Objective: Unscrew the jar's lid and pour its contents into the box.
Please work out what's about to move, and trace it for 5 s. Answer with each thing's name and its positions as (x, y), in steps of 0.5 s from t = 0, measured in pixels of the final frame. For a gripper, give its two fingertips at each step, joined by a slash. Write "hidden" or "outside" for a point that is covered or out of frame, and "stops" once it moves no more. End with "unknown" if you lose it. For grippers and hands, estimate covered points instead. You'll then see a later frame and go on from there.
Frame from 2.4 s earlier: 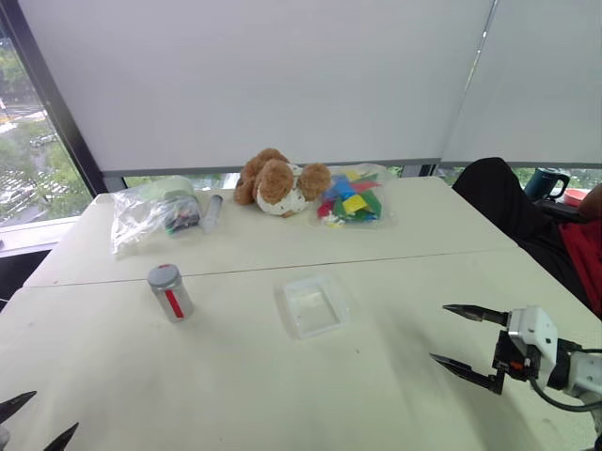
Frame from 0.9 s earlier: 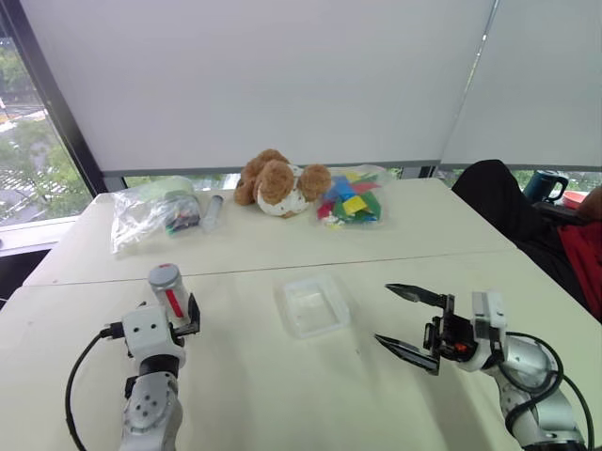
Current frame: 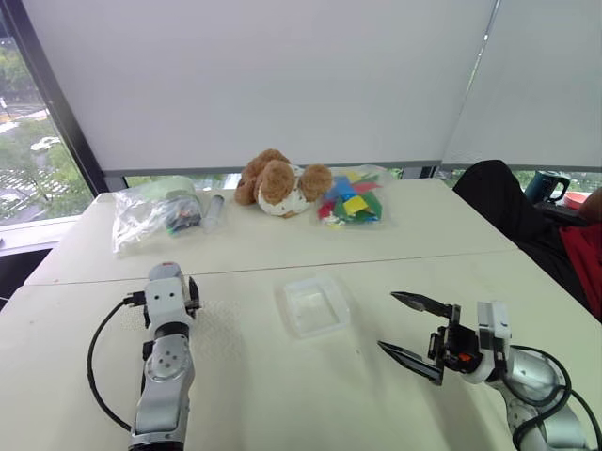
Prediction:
silver jar with red stripe: (173, 294) (196, 281) (252, 304) (267, 312) (271, 313) (274, 317) (279, 335) (274, 315) (273, 311) stops
gray round lid: (165, 274) (189, 257) (248, 278) (264, 286) (268, 287) (271, 291) (278, 308) (273, 288) (271, 284) stops
left gripper: (153, 278)/(190, 275) (190, 263)/(215, 274) (250, 283)/(271, 308) (265, 290)/(286, 317) (268, 290)/(290, 317) (272, 293)/(293, 323) (284, 306)/(299, 348) (273, 290)/(292, 322) (270, 288)/(291, 316) stops
right gripper: (390, 293)/(377, 341) (359, 264)/(347, 309) (280, 245)/(266, 289) (258, 252)/(246, 290) (253, 265)/(245, 296) (255, 266)/(253, 301) (262, 269)/(284, 323) (263, 261)/(266, 311) (261, 255)/(254, 303) (256, 250)/(247, 297) (269, 253)/(266, 298)

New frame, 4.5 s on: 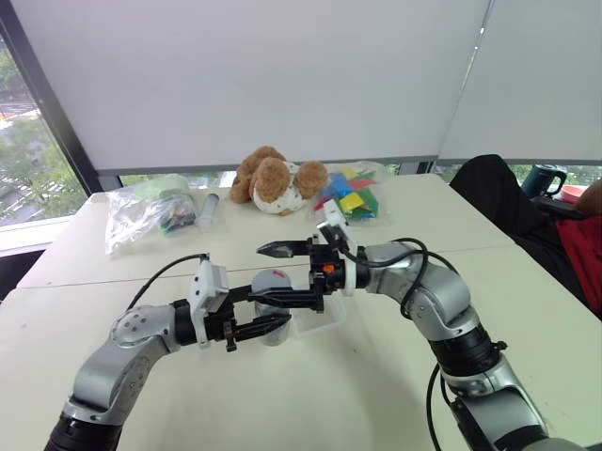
right gripper: (256, 250)/(247, 297) (269, 253)/(266, 298) (262, 254)/(257, 299) (254, 254)/(247, 299) (255, 255)/(250, 300) (289, 254)/(289, 292) (275, 260)/(279, 306) (261, 255)/(261, 300) (252, 251)/(249, 295) (258, 258)/(259, 302) (258, 266)/(260, 303)

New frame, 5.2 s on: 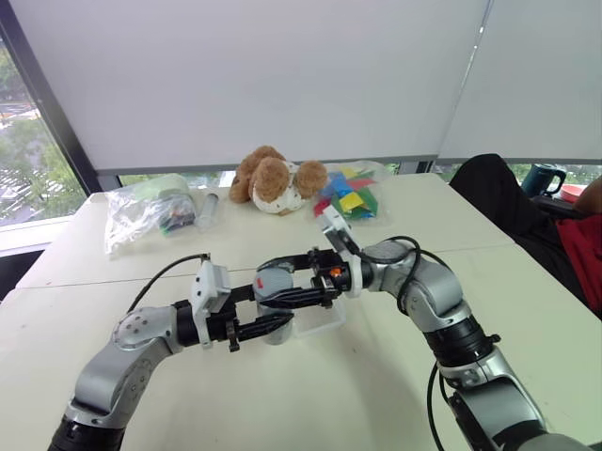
silver jar with red stripe: (275, 309) (272, 306) (267, 293) (263, 280) (272, 263) (289, 240) (298, 241) (296, 242) (286, 253) (276, 283) (272, 256)
gray round lid: (273, 283) (327, 238) (385, 276) (435, 308) stops
left gripper: (272, 287)/(294, 315) (272, 285)/(293, 313) (267, 274)/(286, 298) (263, 262)/(280, 284) (270, 248)/(287, 271) (299, 224)/(295, 255) (315, 242)/(298, 241) (313, 244)/(298, 244) (295, 236)/(292, 267) (278, 265)/(291, 288) (277, 241)/(285, 264)
right gripper: (257, 269)/(259, 302) (316, 228)/(314, 247) (388, 256)/(373, 272) (445, 281)/(419, 297) (407, 285)/(391, 322) (402, 290)/(384, 324) (402, 288)/(381, 318) (399, 286)/(378, 316) (395, 285)/(374, 314) (391, 282)/(371, 313) (391, 288)/(371, 320)

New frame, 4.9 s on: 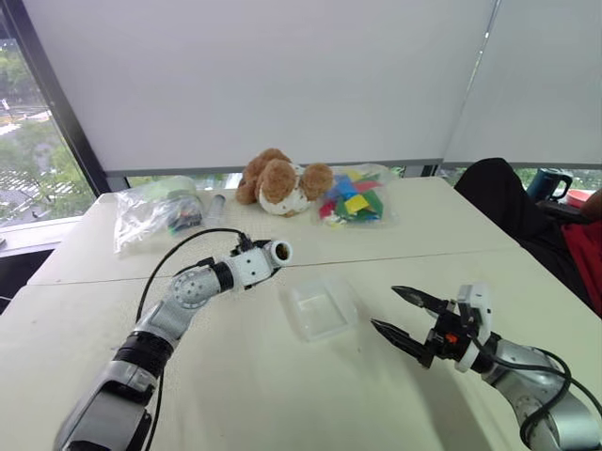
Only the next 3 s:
silver jar with red stripe: (269, 256) (295, 249) (304, 249) (263, 259) (178, 292) (153, 307) (127, 321)
left gripper: (272, 241)/(282, 266) (308, 246)/(300, 254) (320, 249)/(306, 253) (265, 242)/(270, 269) (164, 284)/(197, 285) (137, 311)/(174, 316) (111, 337)/(152, 346)
right gripper: (390, 288)/(371, 319) (394, 289)/(373, 321) (396, 291)/(375, 322) (396, 294)/(376, 327) (390, 300)/(375, 345) (401, 308)/(387, 353) (413, 315)/(399, 361)

